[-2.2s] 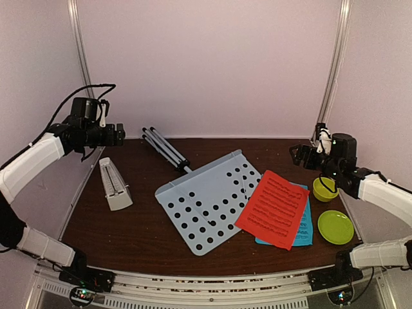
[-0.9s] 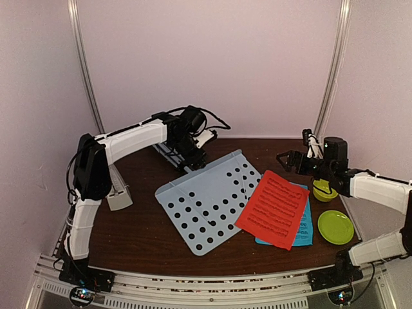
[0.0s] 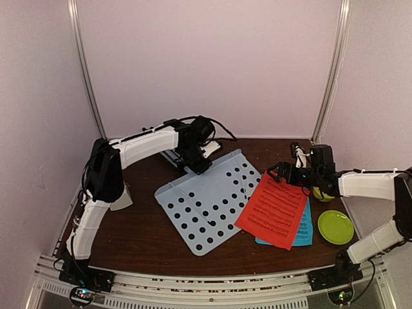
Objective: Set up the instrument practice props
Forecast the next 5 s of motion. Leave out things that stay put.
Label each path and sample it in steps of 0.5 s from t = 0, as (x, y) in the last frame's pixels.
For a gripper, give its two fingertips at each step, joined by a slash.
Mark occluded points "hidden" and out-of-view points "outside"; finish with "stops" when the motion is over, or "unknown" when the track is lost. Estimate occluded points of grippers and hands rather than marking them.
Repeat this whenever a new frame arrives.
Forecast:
light blue perforated music stand: (206, 194) (203, 189) (201, 178) (205, 142) (213, 96) (216, 80) (217, 79) (214, 80) (215, 82) (218, 87) (220, 88)
robot's left gripper: (202, 171)/(203, 172) (197, 168)/(197, 168) (183, 151)/(183, 151) (179, 122)/(179, 122) (181, 83)/(181, 83) (192, 81)/(192, 80) (200, 75)/(200, 75) (201, 74)/(201, 74) (199, 78)/(199, 66) (134, 78)/(139, 61) (155, 154)/(172, 160)
robot's right gripper: (267, 171)/(283, 175) (259, 184)/(274, 188) (264, 173)/(278, 175) (273, 163)/(287, 164) (266, 145)/(280, 142) (247, 114)/(261, 108) (219, 101)/(232, 95) (211, 91)/(218, 88) (211, 95)/(216, 92) (217, 103)/(223, 101) (227, 100)/(233, 99)

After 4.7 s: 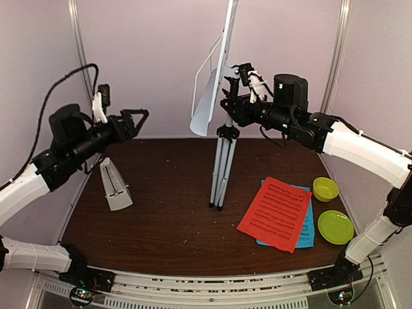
light blue perforated music stand: (218, 90) (223, 87) (229, 84) (232, 81) (230, 79) (219, 78) (204, 79) (192, 82) (192, 85) (194, 86) (195, 84)
robot's left gripper: (133, 117)/(148, 113) (181, 164)/(198, 174) (212, 152)/(226, 160) (218, 149)/(228, 156) (223, 151)/(225, 153) (213, 148)/(215, 151) (193, 147)/(196, 150) (175, 179)/(175, 179) (160, 164)/(170, 175) (175, 153)/(194, 170) (194, 136)/(210, 145)
robot's right gripper: (223, 101)/(229, 100) (230, 99)/(236, 99) (236, 98)/(242, 98) (238, 99)/(244, 99) (240, 96)/(246, 96) (236, 86)/(243, 86) (207, 88)/(213, 87) (200, 82)/(206, 80) (195, 87)/(201, 85) (200, 90)/(206, 88) (199, 87)/(205, 85)

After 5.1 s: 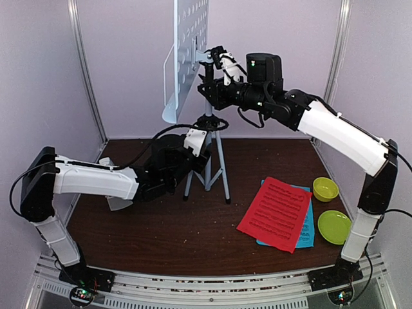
light blue perforated music stand: (195, 84) (195, 85) (194, 86) (188, 87) (182, 89) (185, 89) (189, 89) (188, 90) (187, 91) (189, 93) (206, 75)
robot's left gripper: (195, 136)/(209, 145) (184, 149)/(198, 158) (192, 138)/(201, 143) (186, 140)/(189, 142) (182, 143)/(186, 145) (184, 145)/(188, 148) (191, 135)/(196, 139) (186, 131)/(189, 133) (184, 131)/(193, 137) (176, 160)/(193, 176) (161, 160)/(177, 177)
robot's right gripper: (200, 86)/(206, 84) (200, 85)/(207, 83) (203, 82)/(209, 80) (198, 79)/(204, 76) (190, 81)/(196, 78) (192, 86)/(198, 84) (195, 88)/(201, 86) (190, 77)/(196, 75) (190, 82)/(196, 80) (187, 96)/(191, 94) (187, 87)/(189, 84)

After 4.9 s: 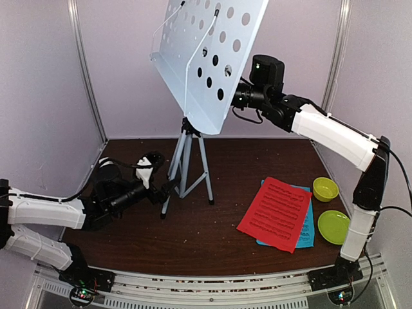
light blue perforated music stand: (204, 76) (212, 72) (205, 74) (198, 77) (194, 80) (191, 82) (192, 82) (192, 82) (192, 82) (194, 80) (192, 79)
robot's left gripper: (164, 162)/(180, 179) (155, 156)/(166, 169) (180, 146)/(185, 155) (185, 154)/(186, 158) (182, 157)/(183, 160) (181, 156)/(182, 159) (178, 154)/(182, 161) (170, 169)/(176, 178) (173, 176)/(179, 185) (176, 177)/(178, 179) (175, 173)/(180, 182)
robot's right gripper: (186, 88)/(189, 86) (184, 90)/(185, 86) (180, 101)/(180, 98) (181, 105)/(181, 101) (205, 80)/(206, 69) (219, 155)/(223, 145) (212, 176)/(217, 165) (213, 194)/(218, 183) (210, 194)/(215, 186) (212, 190)/(213, 188) (213, 188)/(214, 186)

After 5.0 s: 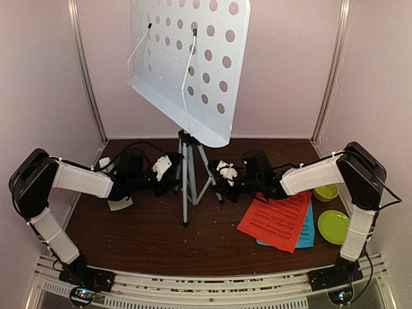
light blue perforated music stand: (192, 79) (195, 76) (200, 74) (204, 71) (199, 65) (186, 59) (185, 60) (200, 64) (198, 71) (198, 74) (196, 78)
robot's left gripper: (175, 173)/(180, 182) (182, 173)/(184, 176) (181, 173)/(183, 175) (176, 172)/(177, 175) (180, 160)/(181, 163) (178, 156)/(179, 158) (174, 158)/(175, 160) (177, 163)/(178, 165) (156, 157)/(168, 168) (185, 194)/(195, 206) (180, 196)/(182, 197)
robot's right gripper: (213, 188)/(214, 186) (214, 187)/(216, 185) (219, 184)/(220, 182) (222, 185)/(223, 182) (227, 172)/(228, 169) (225, 164)/(227, 161) (221, 165)/(223, 163) (223, 179)/(225, 177) (224, 183)/(227, 180) (225, 184)/(227, 182) (227, 186)/(229, 184)

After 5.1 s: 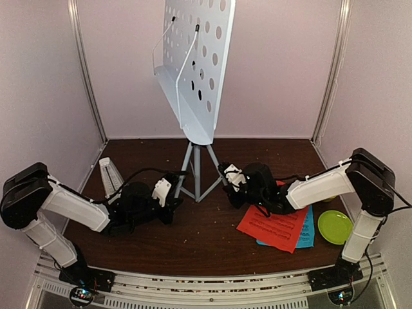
light blue perforated music stand: (196, 79) (184, 85) (184, 77) (184, 79) (184, 79) (178, 80) (175, 75) (170, 65) (193, 62) (211, 63) (216, 63)
robot's left gripper: (179, 197)/(181, 199) (171, 202)/(173, 204) (168, 190)/(171, 192) (162, 194)/(164, 195) (169, 191)/(172, 193) (160, 197)/(162, 198) (161, 191)/(164, 193) (162, 186)/(165, 187) (180, 187)/(186, 189) (183, 188)/(197, 198) (169, 144)/(180, 156)
robot's right gripper: (226, 187)/(229, 185) (227, 193)/(229, 191) (225, 183)/(227, 181) (229, 186)/(231, 184) (230, 183)/(233, 181) (232, 183)/(235, 181) (231, 176)/(234, 174) (252, 159)/(252, 159) (244, 154)/(257, 151) (232, 162)/(247, 159) (209, 163)/(226, 164)

